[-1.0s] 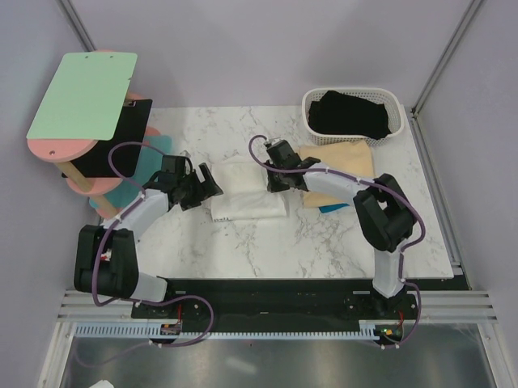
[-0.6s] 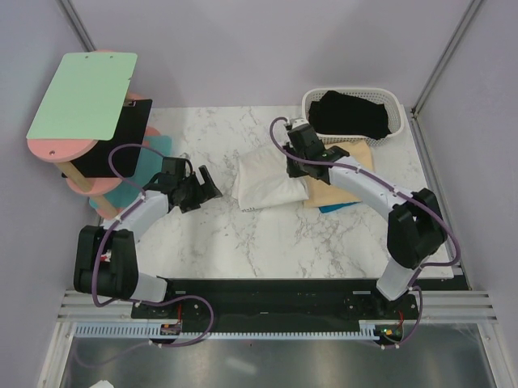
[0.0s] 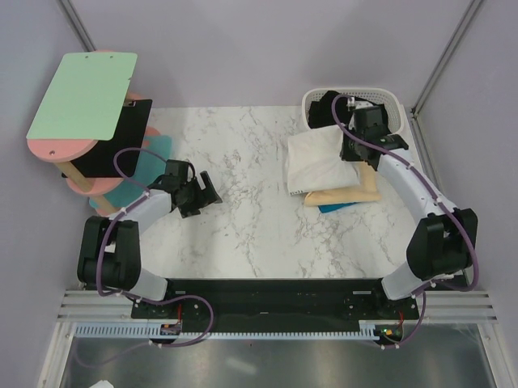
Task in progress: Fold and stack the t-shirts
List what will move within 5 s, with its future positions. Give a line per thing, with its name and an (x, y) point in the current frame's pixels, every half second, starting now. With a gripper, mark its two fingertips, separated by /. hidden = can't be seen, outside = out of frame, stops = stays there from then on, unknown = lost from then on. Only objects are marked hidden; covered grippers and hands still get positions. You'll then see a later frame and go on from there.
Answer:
white t-shirt: (321, 160) (337, 160) (337, 166) (338, 166) (340, 166) (343, 168) (345, 173) (344, 174) (341, 174) (341, 176) (344, 181)
blue t-shirt: (338, 183) (338, 183) (338, 183) (338, 183) (339, 183) (341, 184) (344, 186) (344, 186) (344, 186) (344, 186) (347, 191)
robot's left gripper: (200, 211)/(220, 201) (200, 213)/(220, 203) (217, 210)/(238, 203) (283, 182)/(301, 179) (308, 175)/(314, 174) (317, 181)/(317, 181) (327, 194)/(327, 194) (299, 211)/(321, 210) (270, 192)/(294, 190) (261, 201)/(286, 199) (259, 201)/(284, 199)
robot's right gripper: (344, 154)/(344, 154) (364, 160)/(364, 160) (359, 162)/(382, 166) (356, 146)/(382, 152) (349, 156)/(373, 161) (349, 153)/(373, 159) (347, 154)/(371, 160) (356, 138)/(382, 143) (319, 141)/(319, 141) (300, 154)/(300, 154) (305, 174)/(305, 174)

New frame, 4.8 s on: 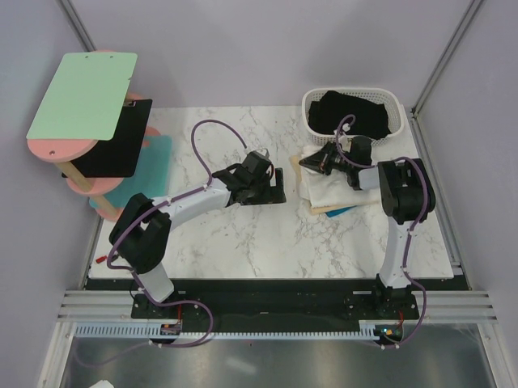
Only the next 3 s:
white t-shirt: (341, 177) (347, 186) (348, 188) (349, 187) (353, 184) (379, 186) (384, 185)
tan t-shirt: (339, 179) (345, 186) (347, 188) (348, 187) (353, 185) (379, 188) (384, 188)
blue t-shirt: (344, 187) (350, 194) (352, 196) (352, 196) (356, 194) (379, 195) (384, 196)
robot's left gripper: (260, 201)/(285, 200) (258, 202)/(283, 201) (254, 203)/(279, 201) (235, 199)/(260, 195) (230, 200)/(255, 196) (229, 200)/(254, 196) (225, 202)/(251, 198)
robot's right gripper: (301, 163)/(301, 163) (308, 181)/(308, 181) (303, 168)/(303, 168) (303, 189)/(303, 189) (313, 180)/(313, 180) (347, 175)/(347, 175) (317, 179)/(326, 177)

